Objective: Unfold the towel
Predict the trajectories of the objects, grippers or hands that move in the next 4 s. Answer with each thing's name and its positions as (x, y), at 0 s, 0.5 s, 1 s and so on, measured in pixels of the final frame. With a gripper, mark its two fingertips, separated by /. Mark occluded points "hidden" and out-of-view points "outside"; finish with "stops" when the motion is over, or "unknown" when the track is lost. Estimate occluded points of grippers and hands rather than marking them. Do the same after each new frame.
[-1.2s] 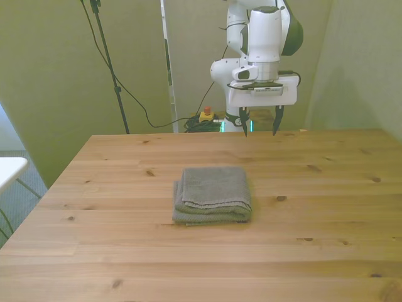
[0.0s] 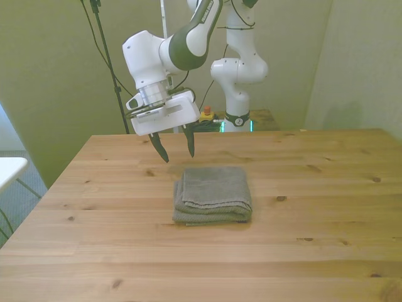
gray towel: (212, 196) (212, 196) (212, 196) (212, 196) (212, 196) (213, 195) (218, 192) (231, 191) (246, 191)
gripper: (168, 159)/(192, 154) (173, 172)/(195, 163) (182, 174)/(202, 166) (188, 174)/(199, 169) (191, 172)/(195, 171) (194, 169)/(194, 169) (219, 158)/(219, 158) (261, 148)/(261, 148) (291, 148)/(291, 148)

